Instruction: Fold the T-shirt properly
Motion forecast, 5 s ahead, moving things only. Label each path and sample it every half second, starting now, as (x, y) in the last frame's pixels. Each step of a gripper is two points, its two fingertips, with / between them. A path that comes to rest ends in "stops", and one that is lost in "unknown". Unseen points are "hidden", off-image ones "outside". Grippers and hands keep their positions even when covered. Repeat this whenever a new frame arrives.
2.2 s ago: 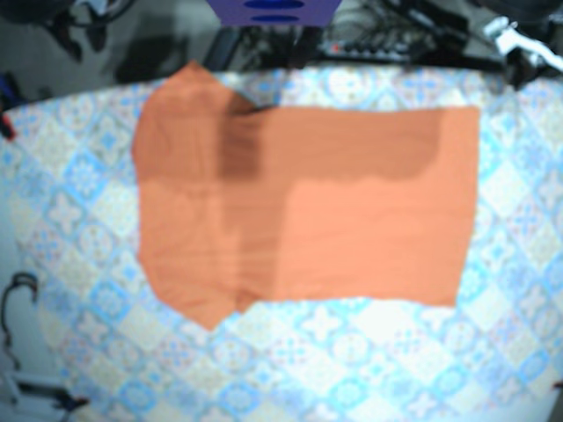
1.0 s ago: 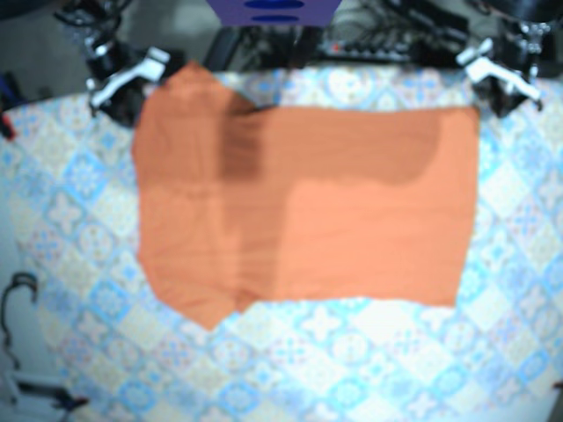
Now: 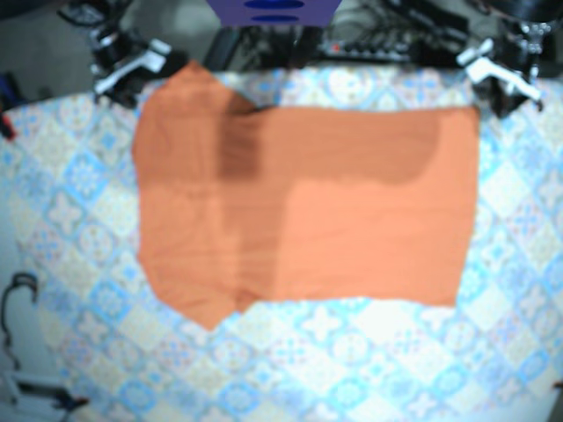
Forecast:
robot's left gripper: (511, 117)/(507, 111) (511, 117)/(508, 111) (511, 116)/(507, 110) (516, 121)/(512, 114) (509, 113)/(500, 93) (499, 126)/(490, 106) (496, 128)/(487, 108) (489, 123)/(482, 106) (481, 121)/(475, 104) (459, 118)/(453, 101) (463, 120)/(457, 103)
robot's right gripper: (130, 92)/(123, 106) (149, 93)/(142, 108) (151, 109)/(151, 109) (152, 105)/(152, 105) stops

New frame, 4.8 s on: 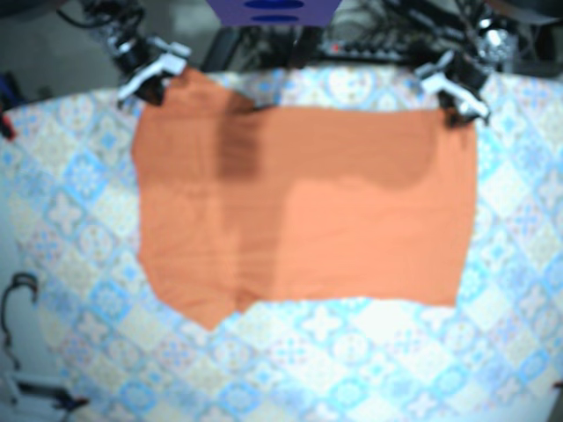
orange T-shirt: (295, 201) (295, 201) (295, 201) (294, 200) (292, 196) (293, 179) (292, 171) (291, 163) (289, 160) (289, 169) (291, 179)
robot's left gripper: (461, 119)/(454, 102) (464, 121)/(457, 104) (472, 122)/(465, 105) (470, 115)/(470, 114) (469, 108)/(468, 107) (475, 100)/(474, 99) (481, 84)/(481, 83) (481, 72)/(480, 72) (481, 73)/(480, 72) (482, 96)/(482, 95) (484, 120)/(484, 119)
robot's right gripper: (152, 103)/(151, 103) (152, 103)/(152, 103) (152, 103)/(152, 103) (152, 103)/(152, 103) (149, 93)/(149, 93) (133, 85)/(133, 85) (129, 69)/(129, 70) (130, 60)/(130, 60) (115, 69)/(115, 69) (114, 90)/(114, 90) (116, 108)/(116, 108)

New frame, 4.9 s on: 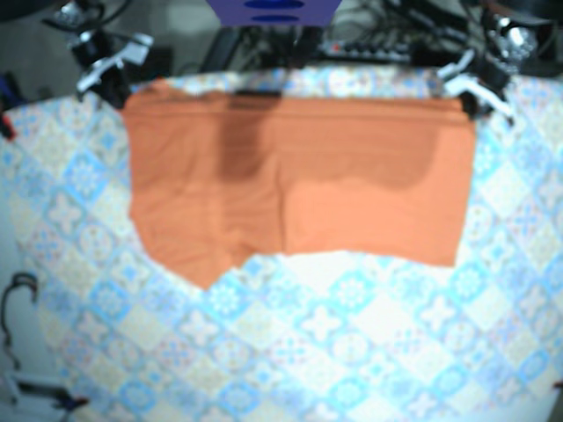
robot's left gripper: (483, 115)/(483, 115) (488, 131)/(488, 130) (493, 137)/(492, 136) (493, 141)/(493, 140) (492, 140)/(492, 139) (493, 145)/(492, 144) (494, 147)/(491, 142) (496, 151)/(490, 138) (508, 155)/(501, 143) (507, 155)/(501, 142) (518, 139)/(509, 127)
robot's right gripper: (114, 105)/(114, 105) (125, 127)/(125, 127) (126, 128)/(126, 128) (134, 139)/(134, 139) (141, 134)/(140, 134) (141, 133)/(140, 133) (141, 132)/(140, 134) (142, 129)/(139, 135) (132, 132)/(129, 138) (122, 132)/(117, 141) (112, 107)/(105, 118)

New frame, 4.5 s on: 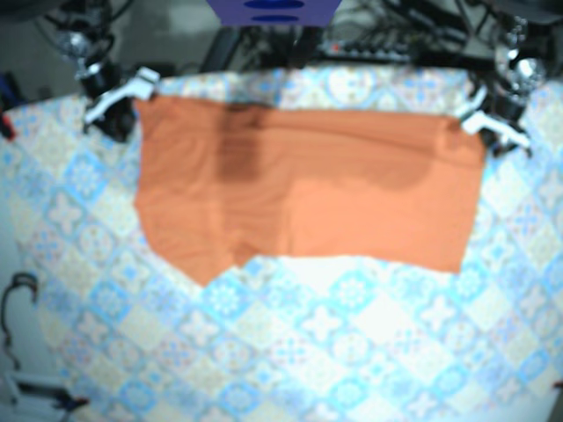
robot's left gripper: (507, 155)/(501, 142) (518, 139)/(509, 127) (514, 118)/(506, 106) (511, 117)/(503, 104) (511, 116)/(503, 104) (511, 117)/(503, 105) (511, 117)/(503, 105) (511, 117)/(503, 105) (511, 117)/(502, 105) (495, 131)/(487, 118) (483, 134)/(471, 110)
robot's right gripper: (122, 132)/(117, 141) (112, 107)/(105, 118) (122, 79)/(116, 90) (141, 78)/(135, 89) (143, 95)/(137, 106) (159, 74)/(154, 85) (162, 81)/(157, 92) (156, 101)/(151, 112) (157, 91)/(152, 103) (157, 100)/(156, 102) (158, 99)/(157, 102)

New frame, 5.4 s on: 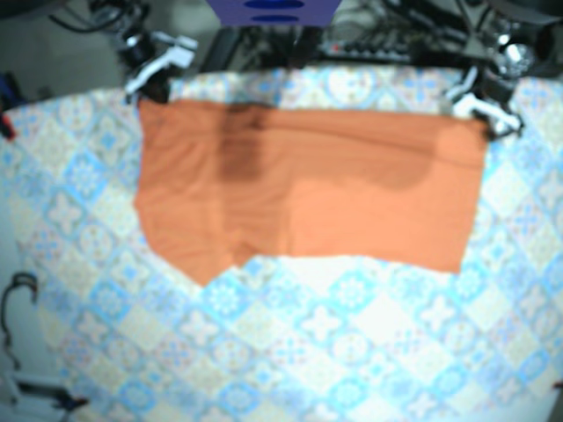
orange T-shirt: (298, 186) (298, 186) (307, 181) (309, 180) (309, 180) (309, 180) (309, 180) (309, 179) (307, 178) (304, 172) (307, 164)
robot's left gripper: (501, 133)/(489, 110) (495, 128)/(490, 117) (493, 107)/(492, 106) (494, 100)/(494, 98) (494, 100)/(493, 98) (494, 100)/(493, 98) (494, 100)/(493, 99) (494, 100)/(493, 98) (489, 93)/(488, 91) (489, 90)/(488, 89) (502, 87)/(501, 85)
robot's right gripper: (158, 99)/(157, 102) (157, 99)/(157, 102) (156, 93)/(156, 93) (154, 92)/(153, 93) (154, 93)/(150, 103) (155, 102)/(150, 115) (153, 108)/(153, 109) (150, 101)/(150, 103) (150, 96)/(150, 97) (147, 89)/(146, 90) (141, 92)/(140, 93)

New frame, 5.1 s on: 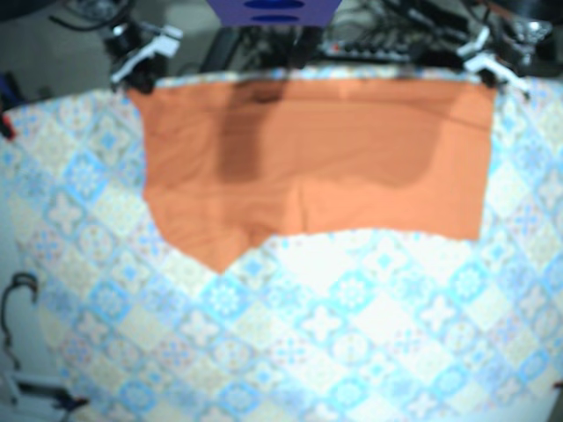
robot's left gripper: (501, 86)/(500, 84) (501, 85)/(500, 84) (500, 85)/(500, 84) (504, 93)/(497, 76) (508, 79)/(500, 63) outside/(555, 92) outside outside/(553, 228) (508, 228)/(493, 232) (478, 227)/(467, 236) (487, 211)/(477, 220)
robot's right gripper: (141, 91)/(141, 93) (142, 87)/(141, 88) (143, 82)/(141, 86) (143, 69)/(139, 79) (130, 50)/(126, 60) (56, 98)/(51, 104) (17, 194)/(9, 198) (54, 271)/(45, 272) (121, 274)/(114, 274) (158, 284)/(151, 283) (170, 280)/(156, 277)

